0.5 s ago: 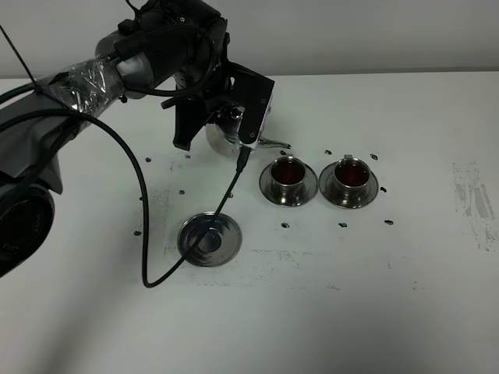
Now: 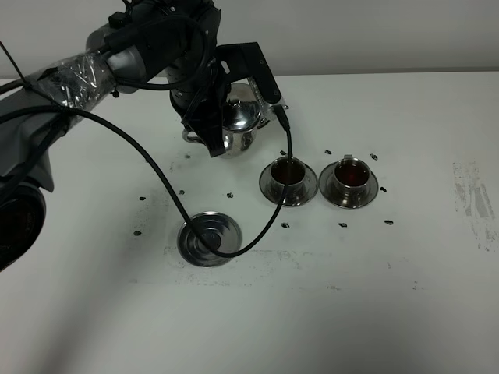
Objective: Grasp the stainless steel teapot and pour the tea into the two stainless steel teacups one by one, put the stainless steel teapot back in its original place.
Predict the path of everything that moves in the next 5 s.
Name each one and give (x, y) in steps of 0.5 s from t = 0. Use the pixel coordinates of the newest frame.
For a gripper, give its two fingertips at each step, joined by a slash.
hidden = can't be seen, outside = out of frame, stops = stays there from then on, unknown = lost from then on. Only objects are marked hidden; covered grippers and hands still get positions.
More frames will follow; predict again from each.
stainless steel teapot: (232, 122) (228, 129) (225, 137) (217, 150) (205, 171) (196, 191) (202, 206) (207, 219) (207, 221) stops
black robot gripper: (196, 125)/(202, 132) (194, 135)/(201, 142) (192, 145)/(199, 152) (185, 162)/(193, 169) (172, 189)/(181, 196) (164, 213)/(173, 221) (171, 229)/(180, 236) (177, 242)/(186, 249) (178, 243)/(187, 250) (173, 241)/(191, 254) (165, 238)/(188, 261)

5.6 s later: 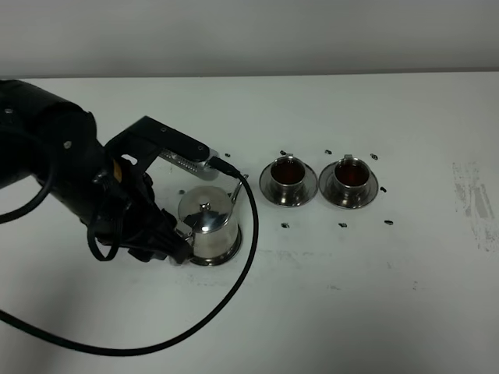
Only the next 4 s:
black robot gripper: (165, 217)/(164, 254) (108, 184)/(104, 221) outside outside outside outside outside outside outside

